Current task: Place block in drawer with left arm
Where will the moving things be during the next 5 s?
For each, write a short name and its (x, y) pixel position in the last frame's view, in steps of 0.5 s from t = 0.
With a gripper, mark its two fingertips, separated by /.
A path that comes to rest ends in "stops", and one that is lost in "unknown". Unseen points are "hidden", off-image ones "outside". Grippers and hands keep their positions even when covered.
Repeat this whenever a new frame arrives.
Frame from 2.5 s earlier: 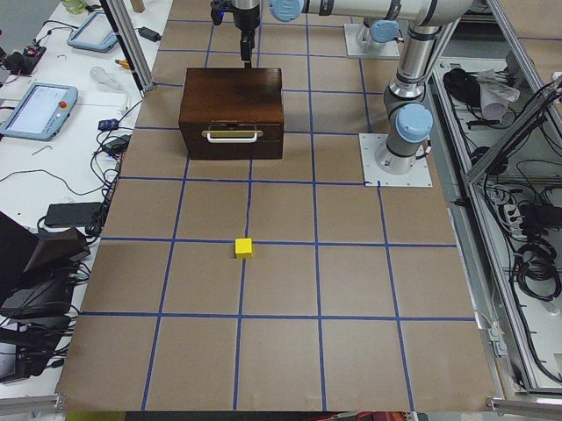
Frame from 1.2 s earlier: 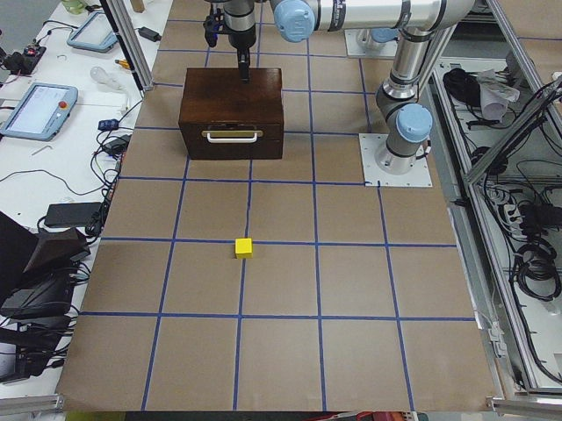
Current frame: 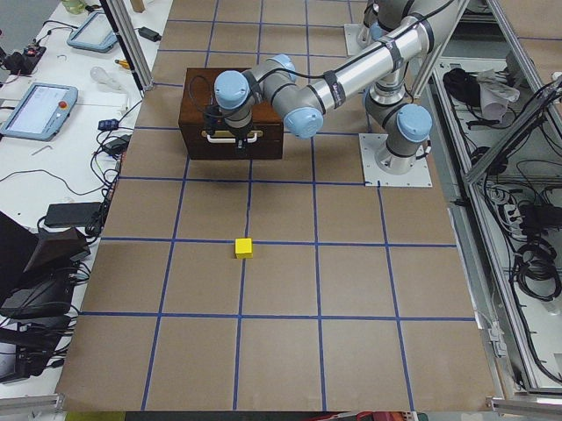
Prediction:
robot's left gripper: (244, 154)/(245, 129) (243, 161)/(242, 136) (238, 163)/(239, 139) (236, 161)/(238, 137) (236, 162)/(238, 138) (236, 163)/(238, 139) (237, 164)/(239, 141) (237, 165)/(239, 142) (236, 166)/(238, 142) (235, 168)/(237, 145) (236, 172)/(239, 148)

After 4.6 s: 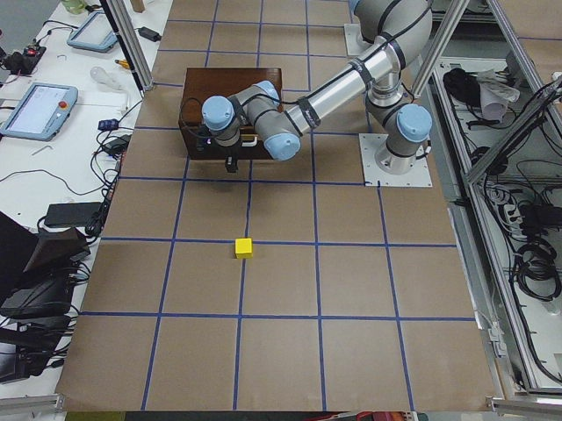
wooden drawer with white handle: (232, 133) (232, 136) (232, 138) (232, 140) (232, 142) (232, 143) (232, 145) (232, 148) stops
robot's left gripper: (235, 169)/(237, 145) (237, 172)/(239, 149) (237, 178)/(238, 154) (237, 179)/(238, 156) (238, 185)/(239, 161) (238, 187)/(239, 163) (241, 193)/(241, 169) (241, 198)/(242, 173) (241, 198)/(242, 174) (239, 199)/(239, 175) (235, 202)/(237, 176)

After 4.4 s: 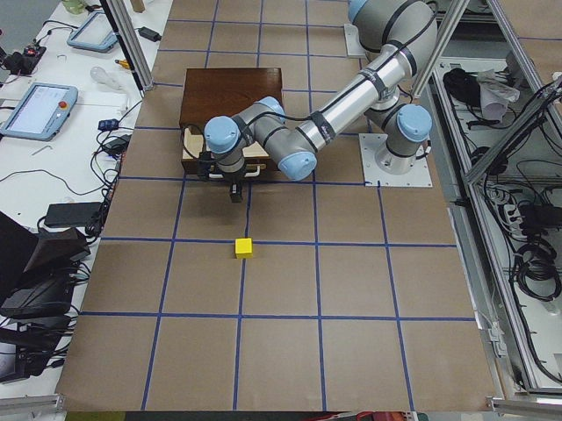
robot's left gripper: (240, 199)/(240, 174) (235, 201)/(237, 175) (235, 215)/(241, 189) (235, 230)/(248, 206) (228, 239)/(252, 223) (226, 244)/(253, 238) (230, 243)/(257, 241) (232, 246)/(259, 244) (234, 249)/(260, 247) stops

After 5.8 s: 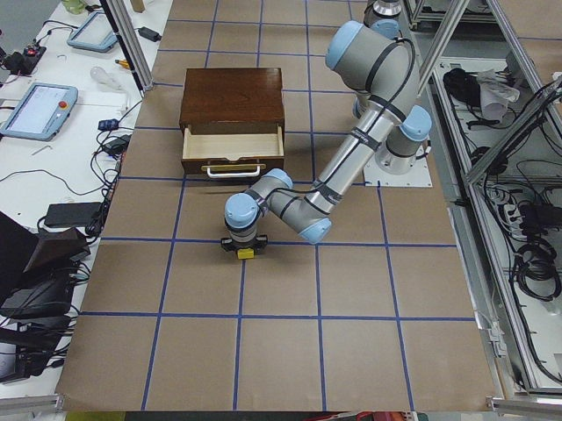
yellow block: (245, 249) (239, 236) (233, 212) (228, 166) (228, 149) (229, 147) (231, 145) (232, 146) stops
robot's left gripper: (238, 252)/(253, 251) (233, 248)/(249, 247) (224, 215)/(241, 215) (220, 165)/(237, 164) (222, 142)/(238, 142) (225, 143)/(240, 143) (225, 147)/(240, 147) (226, 151)/(241, 150) (224, 153)/(242, 153) (217, 145)/(243, 144) (218, 117)/(244, 111)

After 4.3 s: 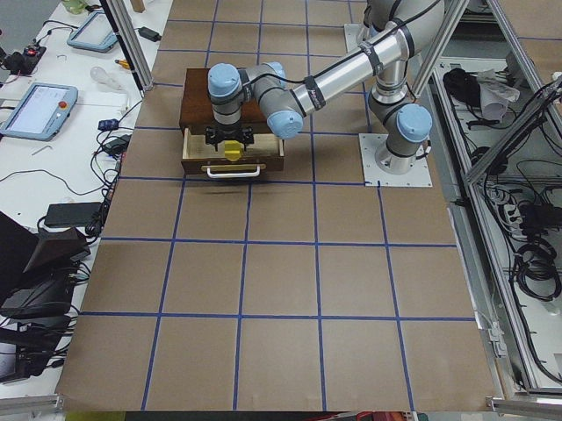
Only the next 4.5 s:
robot's left gripper: (218, 150)/(244, 150) (215, 131)/(242, 127) (226, 101)/(250, 91) (236, 88)/(255, 74) (243, 80)/(256, 65) (249, 73)/(254, 56) (255, 69)/(257, 51) stops

